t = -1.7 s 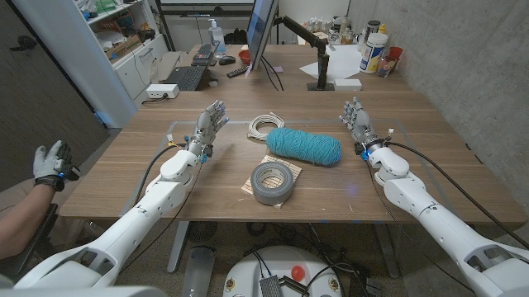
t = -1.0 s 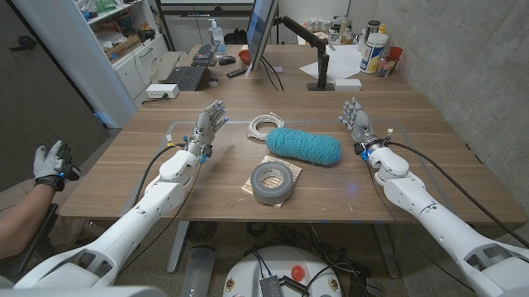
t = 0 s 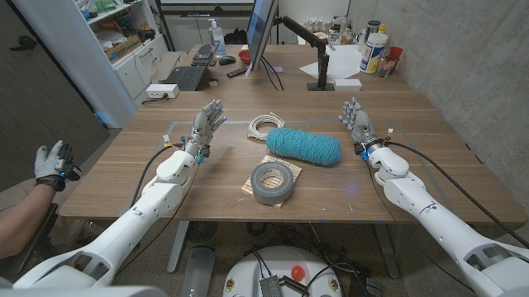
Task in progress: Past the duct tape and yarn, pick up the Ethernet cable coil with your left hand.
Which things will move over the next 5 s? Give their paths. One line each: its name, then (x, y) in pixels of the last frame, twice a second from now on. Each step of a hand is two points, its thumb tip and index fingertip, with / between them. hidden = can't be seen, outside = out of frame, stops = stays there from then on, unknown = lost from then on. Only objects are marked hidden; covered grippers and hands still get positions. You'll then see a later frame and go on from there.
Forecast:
left robot hand: (225, 118)/(219, 101) (223, 116)/(219, 99) (222, 114)/(218, 97) (220, 112)/(219, 95) (219, 110)/(219, 92) (218, 108)/(219, 91) (217, 106)/(220, 90) (218, 104)/(221, 89) (221, 100)/(221, 88) stops

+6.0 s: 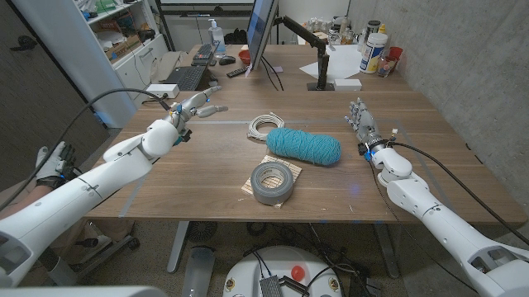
left robot hand: (227, 108)/(221, 87) (227, 113)/(221, 90) (226, 115)/(221, 91) (225, 114)/(220, 92) (228, 114)/(222, 92) (232, 114)/(226, 93) (234, 115)/(229, 94) (237, 116)/(233, 94) (239, 118)/(237, 96) (241, 119)/(240, 98) (243, 121)/(244, 99)

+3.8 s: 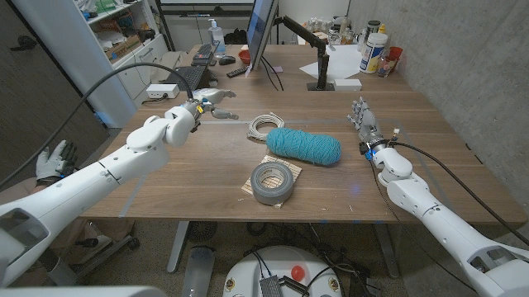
left robot hand: (238, 117)/(236, 95) (240, 119)/(239, 97) (242, 120)/(242, 99) (245, 122)/(246, 101) (245, 125)/(247, 103) (245, 128)/(248, 106) (246, 129)/(250, 108) (250, 131)/(254, 109) (254, 131)/(258, 110) (257, 133)/(262, 111) (259, 135)/(264, 114)
gloved human hand on the left: outside outside outside outside outside outside outside (0, 106)/(6, 84) (2, 109)/(8, 87) (3, 111)/(11, 89) (4, 113)/(14, 91)

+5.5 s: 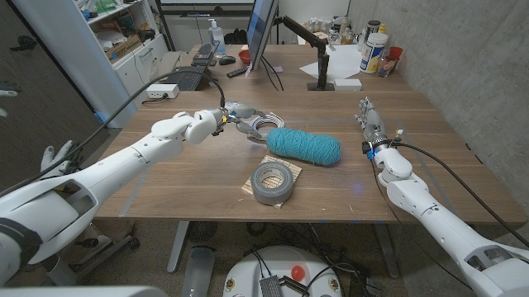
gloved human hand on the left: (7, 115)/(17, 93) (8, 116)/(18, 94) (9, 116)/(19, 94) (10, 117)/(21, 95) (12, 118)/(22, 96) (14, 118)/(25, 97) (16, 118)/(27, 97) (18, 118)/(30, 99) (19, 119)/(32, 99) stops

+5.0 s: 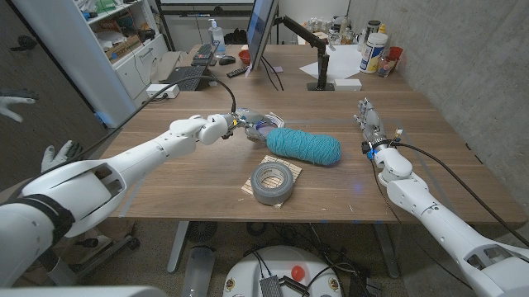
gloved human hand on the left: (21, 120)/(35, 101) (21, 120)/(34, 101) (23, 120)/(35, 101) (26, 120)/(37, 102) (27, 120)/(38, 102) (29, 120)/(39, 102) (30, 120)/(40, 105) (30, 121)/(41, 107) (30, 121)/(41, 109) (31, 120)/(41, 110) (34, 117)/(41, 111)

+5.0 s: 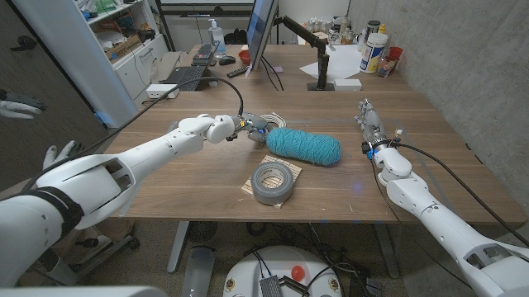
white Ethernet cable coil: (268, 127) (269, 127) (269, 128) (267, 128) (265, 127) (266, 124) (266, 121) (266, 118) (267, 116) (267, 113) (267, 111)
left robot hand: (265, 140)/(268, 132) (264, 139)/(266, 133) (263, 139)/(265, 133) (260, 139)/(263, 133) (259, 138)/(261, 132) (259, 135)/(261, 129) (259, 132)/(261, 127) (259, 130)/(261, 124) (259, 128)/(262, 122) stops
gloved human hand on the left: (34, 117)/(41, 111) (36, 114)/(38, 111) (33, 112)/(36, 111) (30, 110)/(34, 109) (27, 108)/(32, 106) (25, 106)/(31, 105) (23, 104)/(30, 103) (22, 103)/(29, 101) (22, 101)/(29, 99) (21, 99)/(28, 97) (18, 97)/(26, 96)

